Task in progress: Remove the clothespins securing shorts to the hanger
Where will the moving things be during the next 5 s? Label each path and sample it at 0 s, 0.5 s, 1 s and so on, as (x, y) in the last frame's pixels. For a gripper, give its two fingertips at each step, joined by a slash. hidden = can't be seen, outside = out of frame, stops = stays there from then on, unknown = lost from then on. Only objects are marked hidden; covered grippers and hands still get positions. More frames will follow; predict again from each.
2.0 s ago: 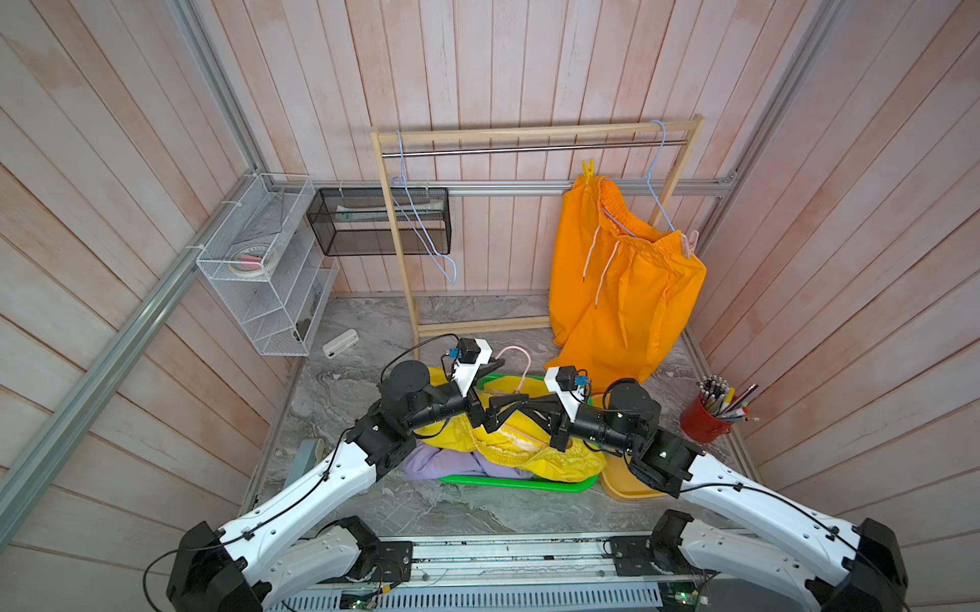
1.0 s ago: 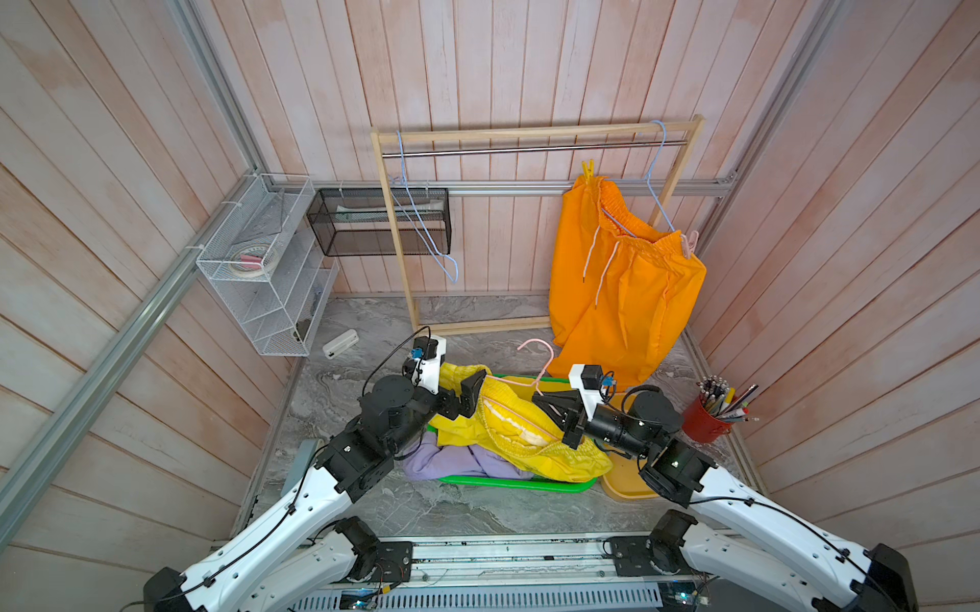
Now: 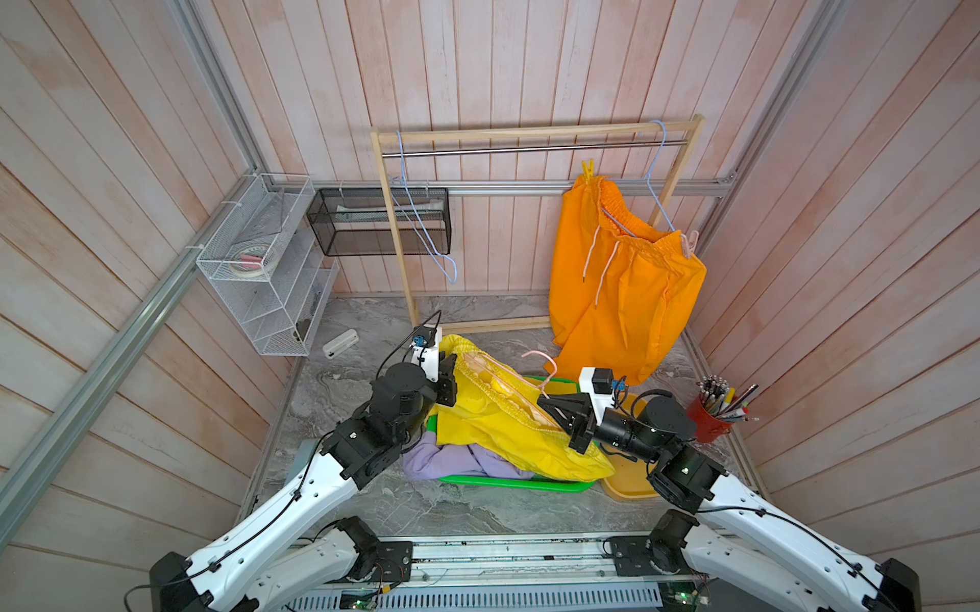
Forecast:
pink wire hanger: (531, 398) (530, 399) (532, 390) (521, 360) (513, 321) (582, 311) (606, 317) (608, 320) (607, 320) (604, 324) (602, 328)
yellow shorts: (513, 416) (510, 415) (506, 419) (508, 423) (514, 424) (518, 421) (528, 422) (533, 431) stops
robot's left gripper: (444, 353)/(454, 355) (450, 331)/(450, 331) (440, 341)/(440, 341) (440, 364)/(441, 364) (459, 367)/(460, 368) (541, 396)/(542, 396) (600, 453)/(601, 454) (565, 435)/(566, 435) (507, 370)/(507, 371) (496, 411)/(496, 411) (477, 417)/(504, 420)
robot's right gripper: (538, 400)/(539, 399) (547, 413)/(547, 411) (555, 407)/(555, 405) (539, 374)/(540, 372) (530, 338)/(530, 336) (585, 324)/(586, 323) (611, 328)/(612, 327) (614, 332)/(616, 331) (613, 333)/(615, 332) stops

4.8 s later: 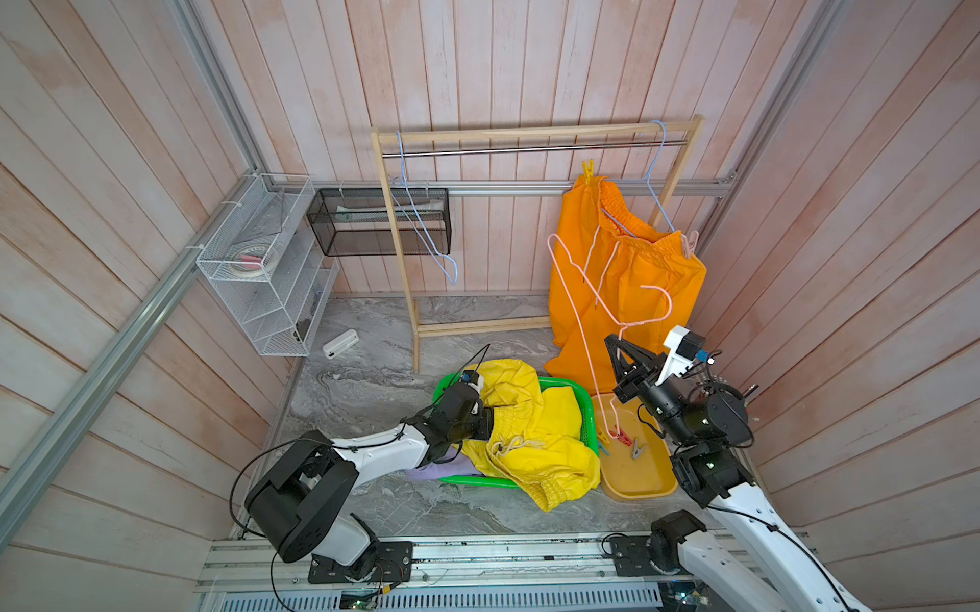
pink wire hanger: (602, 327) (602, 329) (600, 329) (596, 330) (583, 321) (581, 311) (579, 312) (576, 315) (578, 316) (587, 306) (560, 278)
robot's left gripper: (484, 417)/(500, 418) (474, 407)/(510, 412) (503, 404)/(542, 426) (534, 457)/(568, 489) (545, 430)/(580, 462) (576, 411)/(603, 438) (591, 409)/(612, 427) (590, 401)/(609, 412) (599, 401)/(607, 404) (602, 399)/(604, 400) (578, 370)/(579, 370)
robot's right gripper: (608, 337)/(609, 336) (608, 339)/(609, 338) (607, 340)/(608, 339) (602, 341)/(603, 341) (588, 324)/(589, 324) (585, 317)/(586, 317) (585, 318)/(586, 318) (582, 325)/(583, 324) (584, 325)/(585, 325) (590, 324)/(593, 322) (602, 340)/(616, 330)

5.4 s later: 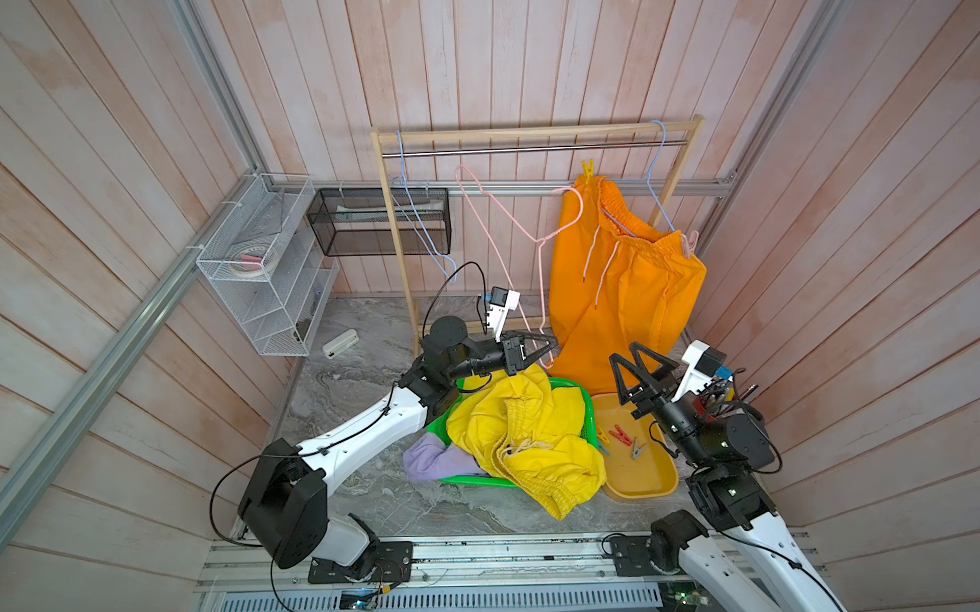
pink wire hanger: (521, 248) (508, 225) (499, 210) (496, 205) (492, 201) stops
pale blue wire hanger: (420, 211) (420, 211) (418, 211) (415, 209) (412, 207) (401, 207) (394, 202) stops
robot's left gripper: (555, 340)/(556, 340) (553, 316)/(553, 317) (531, 270)/(531, 270) (523, 256)/(523, 256) (519, 253)/(518, 252) (517, 285)/(513, 275) (532, 316)/(537, 314) (526, 350)/(549, 358) (499, 381)/(528, 395) (496, 394)/(524, 412) (502, 399)/(529, 416)
robot's right gripper: (613, 354)/(631, 344) (612, 359)/(631, 349) (608, 358)/(628, 348) (607, 358)/(628, 348) (608, 358)/(630, 347) (607, 357)/(628, 347) (604, 357)/(626, 348) (604, 329)/(626, 323) (675, 252)/(715, 254) (685, 252)/(724, 256) (678, 243)/(710, 245)

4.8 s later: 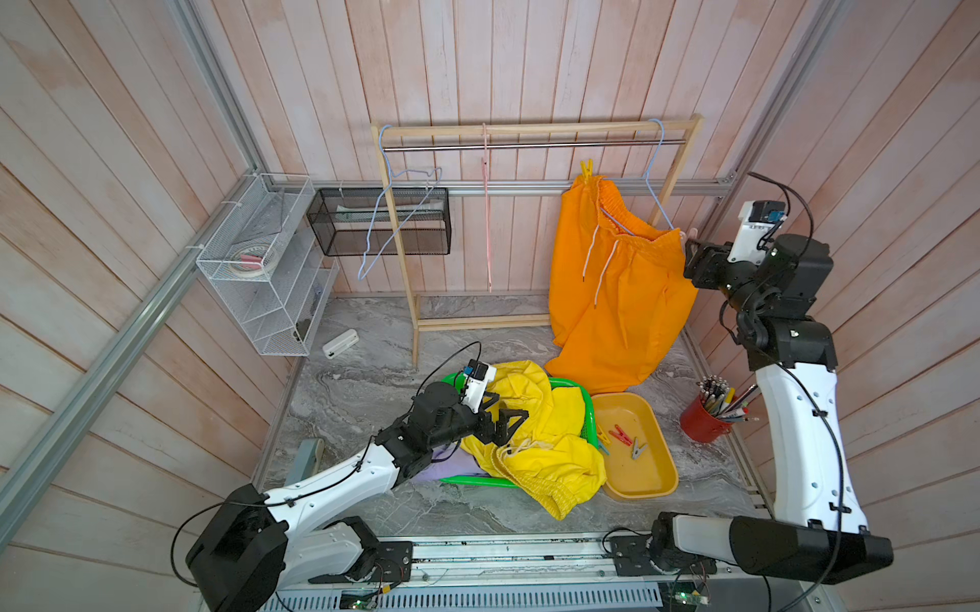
orange shorts: (619, 288) (617, 288) (614, 288) (608, 288) (603, 288) (606, 286) (611, 285) (599, 287) (589, 289) stops
light blue wire hanger: (642, 196) (640, 196) (638, 196) (633, 196) (624, 195) (616, 191) (609, 187) (603, 195) (599, 202) stops
pink clothespin: (689, 243) (688, 242) (686, 242) (676, 246) (665, 241) (675, 225) (689, 205) (668, 229) (649, 248) (643, 249) (642, 244)
yellow clothespin: (588, 170) (586, 169) (585, 168) (586, 166) (582, 169) (567, 185) (551, 205) (554, 191) (557, 180) (560, 177) (546, 174)
robot's right gripper: (686, 242)/(722, 245) (675, 243)/(706, 245) (669, 243)/(693, 243) (662, 251)/(673, 251) (650, 250)/(659, 250) (659, 230)/(668, 230) (669, 213)/(679, 212) (646, 243)/(655, 242) (634, 254)/(648, 253) (627, 263)/(639, 261) (626, 260)/(627, 260)

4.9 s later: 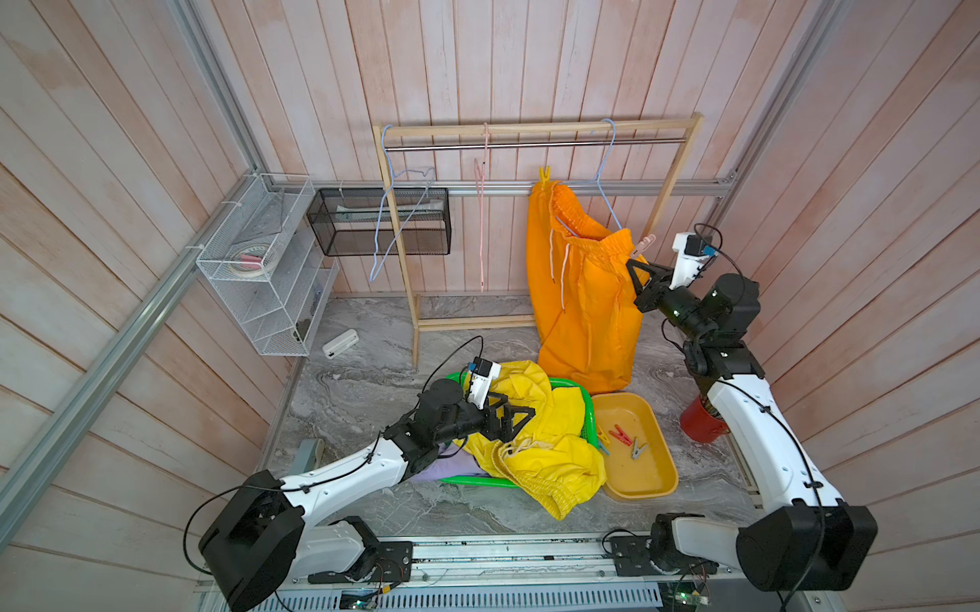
orange shorts: (583, 288) (581, 281) (583, 276) (589, 273) (590, 280) (591, 290) (585, 299) (554, 310) (526, 352) (515, 389) (511, 416)
light blue wire hanger: (593, 200) (598, 189) (605, 180) (614, 170) (613, 174) (609, 182) (600, 188) (564, 201) (514, 274) (498, 318) (491, 353)
pink clothespin: (642, 246) (646, 233) (656, 228) (671, 228) (681, 240) (691, 254) (697, 265) (680, 269) (624, 320) (588, 357) (569, 388)
yellow clothespin: (545, 176) (550, 166) (554, 155) (558, 143) (546, 145) (530, 151) (508, 156) (458, 175) (417, 254) (420, 302) (424, 336)
robot's left gripper: (508, 398)/(534, 412) (508, 398)/(534, 412) (507, 398)/(533, 411) (506, 396)/(532, 410) (501, 392)/(527, 406) (493, 394)/(520, 406) (487, 393)/(515, 404) (470, 386)/(499, 393) (468, 386)/(496, 393) (465, 397)/(491, 405) (468, 400)/(493, 406)
robot's right gripper: (627, 262)/(630, 262) (625, 253)/(626, 253) (633, 239)/(635, 238) (647, 243)/(649, 242) (630, 276)/(631, 276) (645, 295)/(647, 294) (663, 287)/(664, 285) (653, 292)/(653, 290) (592, 349)/(592, 347) (557, 383)/(558, 381) (558, 406)/(559, 405)

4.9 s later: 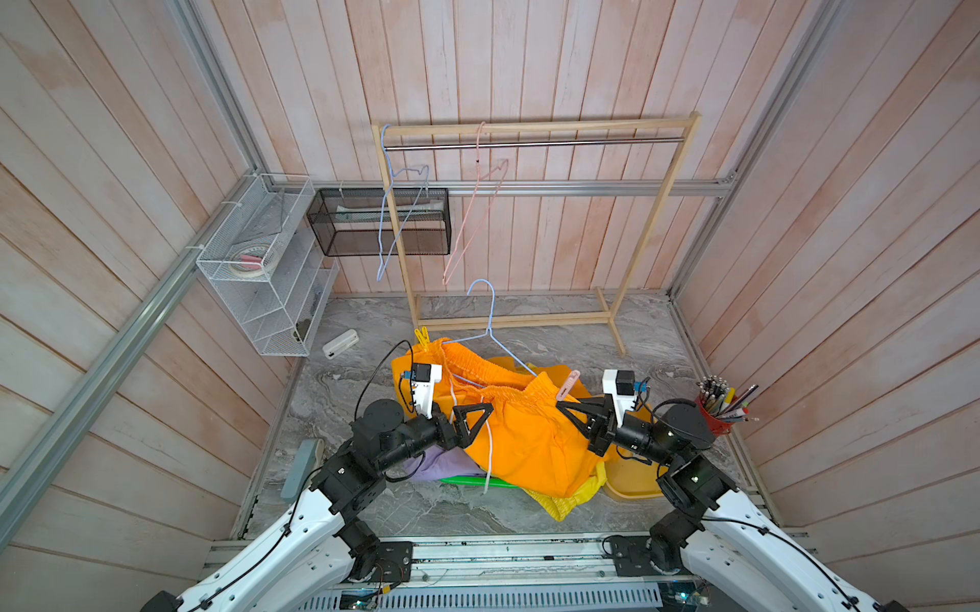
pink clothespin: (568, 386) (574, 398) (568, 398) (568, 398) (567, 399) (565, 401) (556, 405) (550, 409) (550, 412) stops
yellow clothespin: (423, 337) (427, 334) hidden hidden (424, 347) (421, 347) (408, 335) (399, 330) stops
robot's left gripper: (466, 400)/(491, 407) (468, 377)/(497, 381) (447, 350)/(483, 357) (475, 367)/(504, 371) (492, 361)/(510, 359) (497, 355)/(506, 353) stops
robot's right gripper: (558, 403)/(558, 401) (563, 413)/(564, 411) (560, 413)/(561, 411) (559, 413)/(560, 411) (559, 414)/(560, 412) (555, 418)/(556, 416) (554, 422)/(558, 412) (560, 426)/(566, 408) (552, 423)/(561, 403) (546, 420)/(554, 402) (546, 417)/(551, 405)

